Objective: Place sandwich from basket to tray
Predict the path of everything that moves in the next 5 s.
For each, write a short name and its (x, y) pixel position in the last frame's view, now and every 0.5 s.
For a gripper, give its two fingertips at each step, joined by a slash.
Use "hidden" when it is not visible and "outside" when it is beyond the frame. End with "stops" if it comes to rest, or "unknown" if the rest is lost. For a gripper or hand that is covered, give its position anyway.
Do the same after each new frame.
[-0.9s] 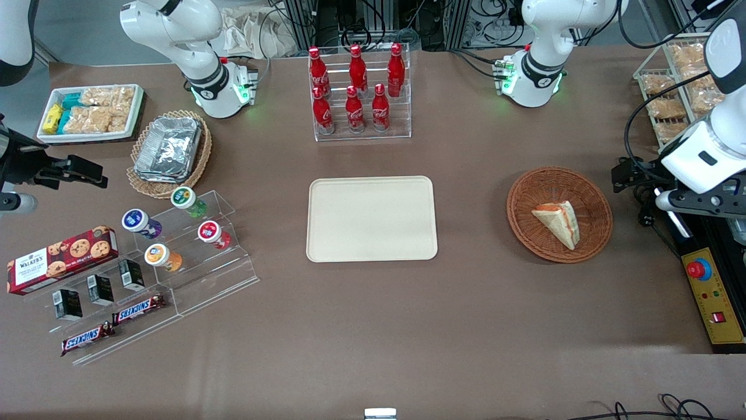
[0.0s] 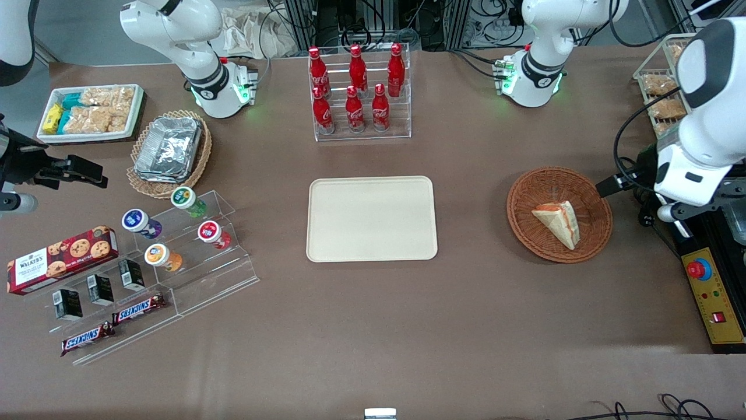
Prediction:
triangular sandwich: (559, 223) (559, 223) (559, 223) (559, 223) (559, 223) (559, 223) (556, 223) (564, 215) (515, 214) (465, 214) (431, 215)
gripper: (601, 194)/(640, 179) (573, 211)/(596, 188) (569, 222)/(585, 198) (566, 226)/(580, 201) (559, 229)/(573, 204) (557, 227)/(565, 212) (552, 222)/(557, 215) (570, 209)/(577, 204) (516, 191)/(525, 189) (457, 190)/(465, 188) (419, 204)/(426, 202)

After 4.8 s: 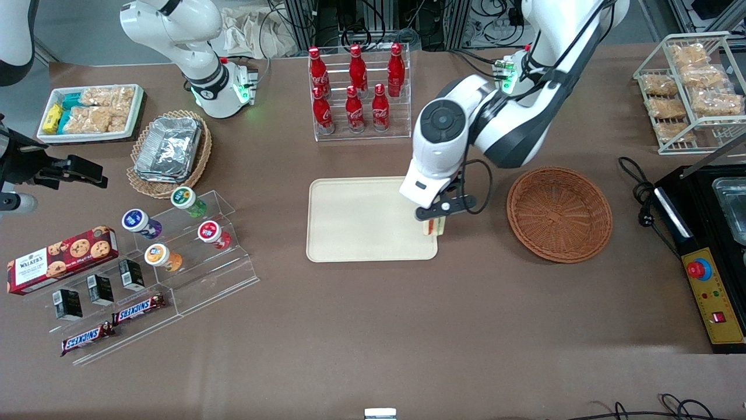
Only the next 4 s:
triangular sandwich: (435, 213) (424, 219) (415, 223) stops
gripper: (429, 199)/(437, 197) (409, 212)/(416, 211) (411, 215)/(418, 214) (404, 216)/(427, 213) (400, 217)/(431, 213) (408, 224)/(442, 214) (475, 199)/(514, 186) (569, 169)/(615, 167) (611, 170)/(656, 175)

